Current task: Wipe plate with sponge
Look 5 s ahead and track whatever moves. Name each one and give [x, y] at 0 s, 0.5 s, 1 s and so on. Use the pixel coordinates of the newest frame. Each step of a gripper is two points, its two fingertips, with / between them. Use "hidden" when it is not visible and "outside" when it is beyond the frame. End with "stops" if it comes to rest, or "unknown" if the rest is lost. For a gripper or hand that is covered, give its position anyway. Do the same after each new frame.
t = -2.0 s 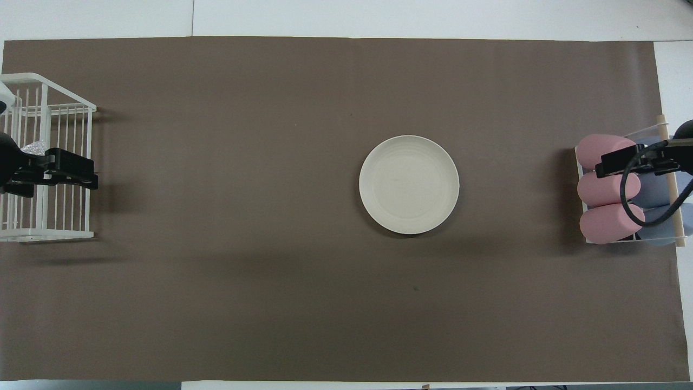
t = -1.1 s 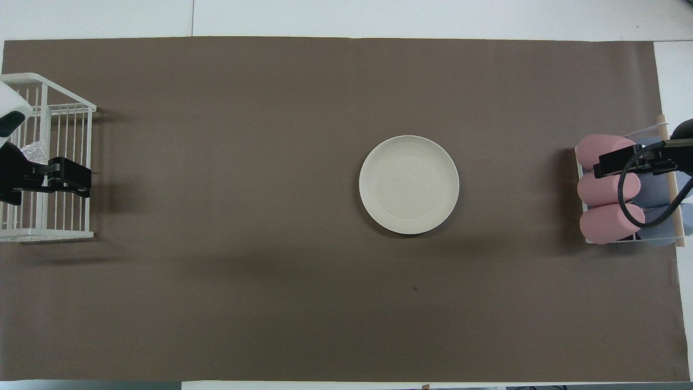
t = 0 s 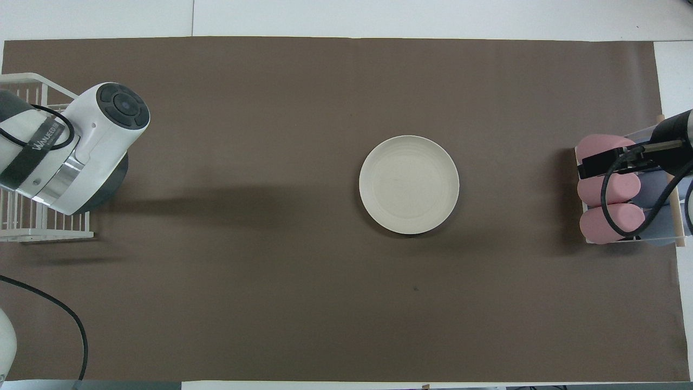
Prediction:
silver mesh sponge: hidden hidden hidden hidden [52, 190] [127, 194] [202, 203] [273, 227] [302, 244] [315, 253] [324, 242]
robot's left gripper: [65, 178]/[7, 167] [48, 178]/[21, 173] [37, 174]/[34, 174] [21, 166]/[18, 166] [47, 183]/[44, 183] [110, 185]/[108, 186] [182, 197]/[182, 198] [251, 228]/[250, 229] [281, 252]/[281, 253] [292, 259]/[292, 259] [300, 247]/[300, 247]
robot's right gripper: [637, 162]/[583, 171] [655, 126]/[597, 142] [658, 127]/[599, 138] [618, 170]/[571, 145] [600, 197]/[571, 148] [582, 220]/[562, 167] [561, 216]/[542, 163] [446, 208]/[434, 155] [419, 214]/[409, 163] [423, 240]/[411, 190] [396, 258]/[387, 206]

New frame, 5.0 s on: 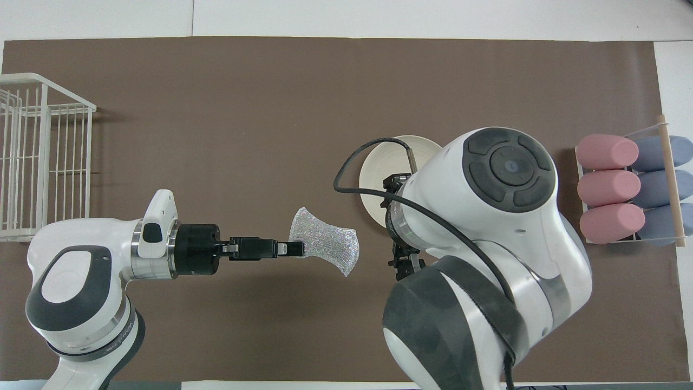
silver mesh sponge: [325, 242] [329, 242] [329, 242] [327, 240] [326, 240] [348, 233] [378, 218] [397, 209] [417, 206] [413, 206] [382, 211]
robot's left gripper: [301, 247]/[301, 247] [305, 249]/[305, 249] [306, 252]/[306, 252] [306, 252]/[306, 252] [306, 252]/[306, 252] [302, 253]/[301, 253] [296, 252]/[291, 256] [291, 252]/[277, 256] [251, 269]/[229, 266] [204, 267]/[176, 263] [178, 251]/[141, 250]
robot's right gripper: [395, 259]/[387, 207] [359, 278]/[356, 224] [345, 268]/[344, 220] [341, 244]/[341, 237] [341, 243]/[341, 240] [355, 241]/[354, 238] [402, 204]/[402, 202] [399, 213]/[398, 211] [428, 201]/[427, 200] [427, 199]/[426, 198] [393, 208]/[392, 206]

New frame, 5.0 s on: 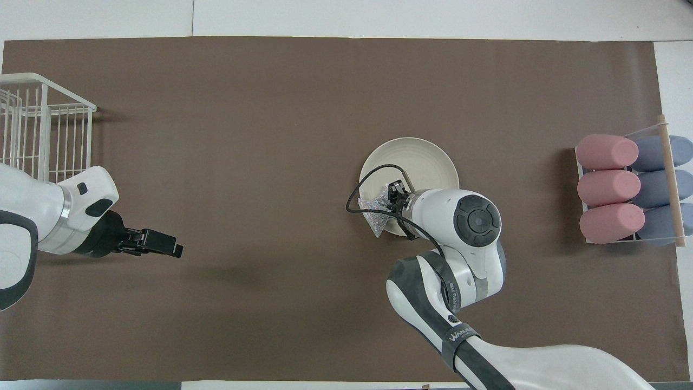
silver mesh sponge: [380, 211] [414, 197] [387, 208] [372, 211] [347, 200] [298, 218] [297, 218] [297, 219] [297, 221] [297, 223] [277, 221]
robot's left gripper: [178, 252]/[141, 251] [179, 241]/[141, 244] [175, 229]/[136, 234] [175, 228]/[136, 234] [179, 227]/[140, 236] [213, 211]/[188, 230] [249, 196]/[229, 218] [293, 204]/[271, 220] [290, 215]/[285, 218] [289, 219]/[288, 220] [266, 216]/[265, 217]
robot's right gripper: [392, 208]/[392, 206] [429, 189]/[428, 188] [400, 203]/[399, 201] [386, 210]/[386, 208] [362, 202]/[361, 200] [317, 223]/[317, 220] [319, 222]/[319, 219] [319, 222]/[319, 219] [319, 221]/[319, 219] [324, 225]/[323, 216] [418, 221]/[389, 184]

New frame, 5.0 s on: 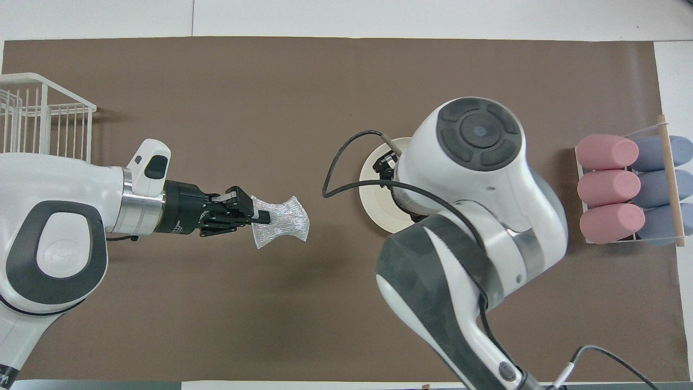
silver mesh sponge: [279, 221] [216, 228] [132, 229] [45, 216] hidden hidden hidden hidden hidden hidden [31, 166]
robot's left gripper: [268, 216]/[267, 217] [208, 221]/[206, 222] [127, 221]/[124, 222] [45, 207]/[41, 207] [8, 165]/[5, 164] outside [21, 174]/[18, 173] [31, 172]/[13, 170] [55, 172]/outside [67, 160]/[5, 164] [69, 178]/[9, 196]
robot's right gripper: [413, 223]/[386, 186] [536, 194]/[486, 174] [610, 179]/[557, 174] [626, 187]/[571, 190] [644, 179]/[586, 183] [648, 171]/[589, 174] [651, 159]/[592, 162] [652, 158]/[592, 161] [651, 162]/[591, 165] [650, 170]/[591, 173] [650, 170]/[591, 173]

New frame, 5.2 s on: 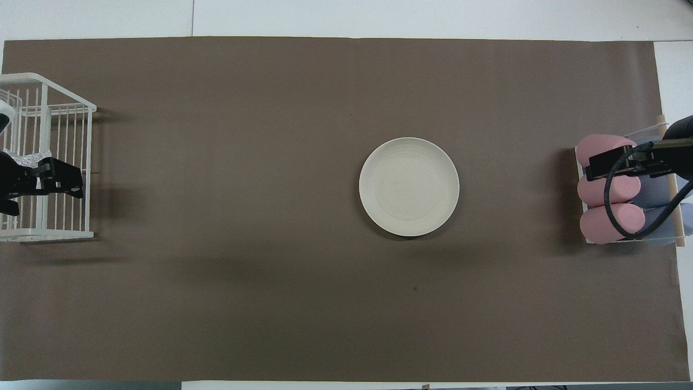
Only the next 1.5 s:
robot's left gripper: [74, 191]/[14, 208] [81, 189]/[20, 200] [88, 189]/[30, 199] unknown

